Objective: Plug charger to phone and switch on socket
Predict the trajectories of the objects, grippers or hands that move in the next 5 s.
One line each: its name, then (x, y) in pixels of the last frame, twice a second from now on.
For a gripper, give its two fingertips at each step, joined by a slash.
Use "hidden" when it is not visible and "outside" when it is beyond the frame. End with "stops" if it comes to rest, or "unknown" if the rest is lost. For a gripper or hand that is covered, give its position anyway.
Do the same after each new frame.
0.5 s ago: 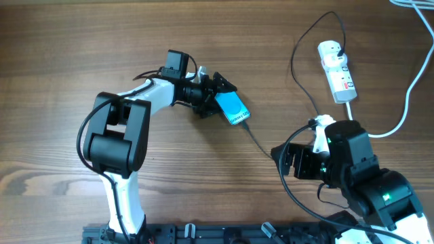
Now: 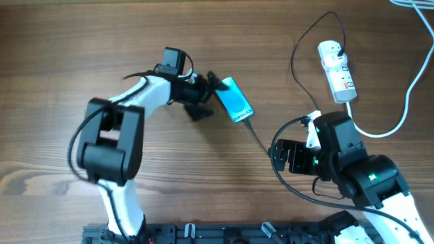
robot's left gripper: (212, 116)/(228, 93) (115, 161)/(150, 144) (93, 199)/(124, 187) (82, 202)/(113, 184) (73, 217)/(99, 200) (72, 217)/(99, 200) (51, 199)/(72, 189) (81, 132)/(102, 121) (109, 135)/(131, 122) stops
robot's right gripper: (270, 152)/(302, 156) (261, 133)/(291, 140) (354, 104)/(355, 104) (357, 63)/(357, 63) (348, 66)/(348, 66) (343, 75)/(343, 75) (396, 54)/(396, 54) (396, 74)/(396, 74) (401, 103)/(401, 103) (345, 123)/(377, 140) (337, 135)/(384, 127)

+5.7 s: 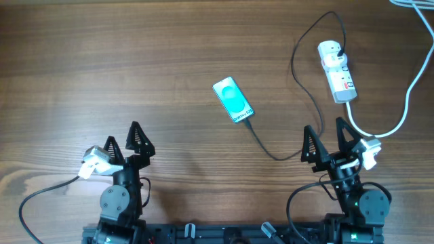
robot's left gripper: (112, 138)/(134, 124) (112, 138)/(134, 124) (109, 138)/(131, 123) (108, 134)/(141, 127) (110, 132)/(145, 128) stops
robot's right gripper: (308, 126)/(337, 119) (322, 122)/(351, 126) (323, 122)/(351, 126) (323, 122)/(351, 126) (323, 122)/(351, 126) (322, 122)/(352, 126) (315, 125)/(352, 123) stops

